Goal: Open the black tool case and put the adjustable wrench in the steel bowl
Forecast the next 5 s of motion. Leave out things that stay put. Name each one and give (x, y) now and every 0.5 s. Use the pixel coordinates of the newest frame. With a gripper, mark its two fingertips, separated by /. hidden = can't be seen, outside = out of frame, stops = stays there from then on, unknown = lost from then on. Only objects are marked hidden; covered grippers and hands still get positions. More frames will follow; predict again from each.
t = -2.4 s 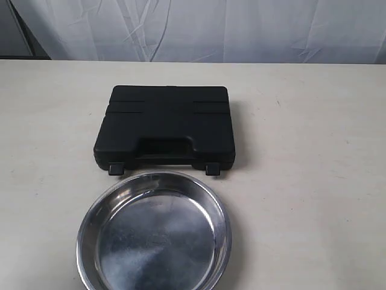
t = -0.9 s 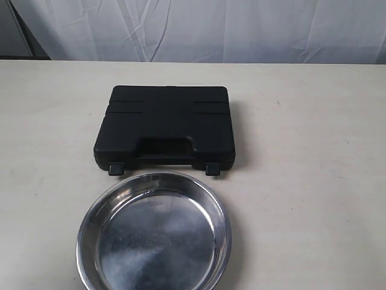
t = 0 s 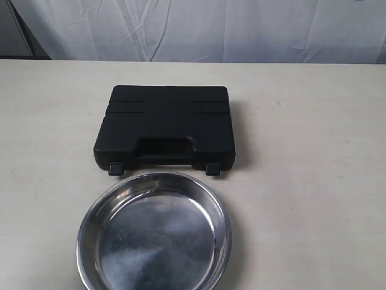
black tool case: (165, 128) (165, 128) (165, 128) (165, 128) (165, 128) (164, 128) (166, 126) (180, 112) (217, 112) (230, 120) (230, 120)
round steel bowl: (154, 238) (154, 238) (154, 238) (154, 238) (154, 238) (154, 238) (147, 244) (138, 253) stops
black-handled adjustable wrench: hidden hidden hidden hidden hidden hidden (176, 138) (182, 138) (194, 133) stops
robot's right gripper: outside (197, 112)/(197, 111) (156, 140)/(163, 127) (154, 164)/(160, 151) (151, 168)/(158, 155) (151, 166)/(157, 156) (133, 123)/(141, 114) (171, 39)/(180, 33) (237, 20)/(245, 14) (275, 19)/(298, 5) (168, 113)/(168, 113)

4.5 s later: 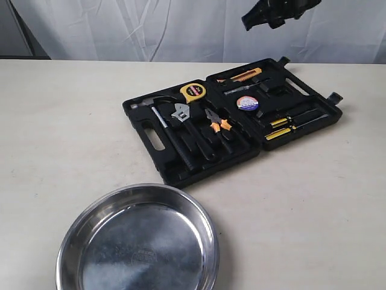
black tool case: (230, 120) (230, 120) (230, 120) (230, 120) (229, 119) (229, 119) (227, 118) (223, 115) stops
black-handled adjustable wrench: (194, 133) (194, 133) (194, 133) (194, 133) (194, 133) (194, 132) (193, 131) (191, 127) (194, 120) (179, 154) (159, 198)
robot's right gripper: (275, 19)/(298, 5) (168, 113)/(168, 113) (227, 96)/(227, 96) (185, 119)/(203, 112) (184, 124)/(202, 117) (181, 131)/(199, 125) (182, 132)/(192, 129) (177, 118)/(187, 115) (180, 115)/(190, 111) (183, 101)/(193, 96) (140, 167)/(152, 158)

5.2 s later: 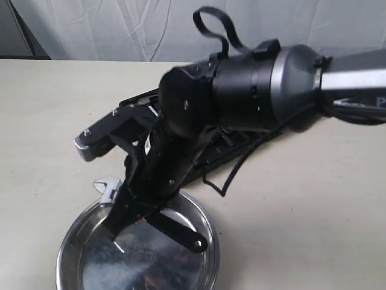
black-handled adjustable wrench: (151, 216) (161, 231) (159, 239) (158, 244) (157, 247) stops
robot's right gripper: (127, 216)/(139, 203) (142, 237)/(153, 225) (142, 241)/(152, 229) (139, 243)/(154, 226) (127, 162)/(127, 162) (196, 111)/(196, 111) (270, 62)/(270, 62) outside outside stops

